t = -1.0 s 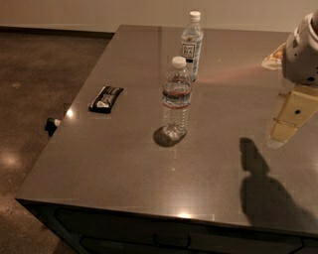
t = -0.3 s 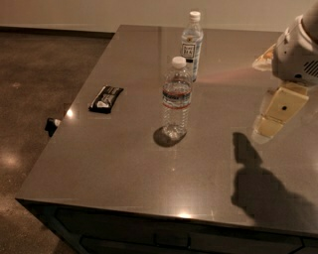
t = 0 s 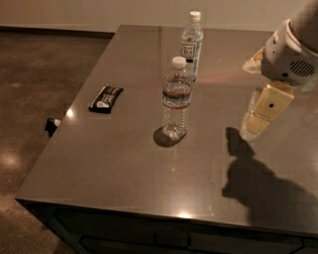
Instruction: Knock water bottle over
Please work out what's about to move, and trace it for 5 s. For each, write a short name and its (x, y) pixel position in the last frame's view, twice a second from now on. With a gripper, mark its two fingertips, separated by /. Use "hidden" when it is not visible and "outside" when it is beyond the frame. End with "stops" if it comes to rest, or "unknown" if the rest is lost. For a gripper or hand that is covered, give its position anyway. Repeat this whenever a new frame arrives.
clear water bottle with red-edged label: (176, 99) (176, 99) (176, 99) (176, 99) (176, 99) (177, 96) (181, 87) (205, 89) (228, 96) (227, 104) (226, 112)
robot gripper: (245, 137)/(244, 68) (222, 134)/(228, 72) (199, 127)/(211, 71) (179, 119)/(194, 67) (167, 108)/(181, 71) (161, 97)/(173, 75) (162, 86)/(170, 71) (185, 91)/(191, 74) (205, 102)/(208, 84) (204, 113)/(206, 96) (204, 124)/(204, 108)

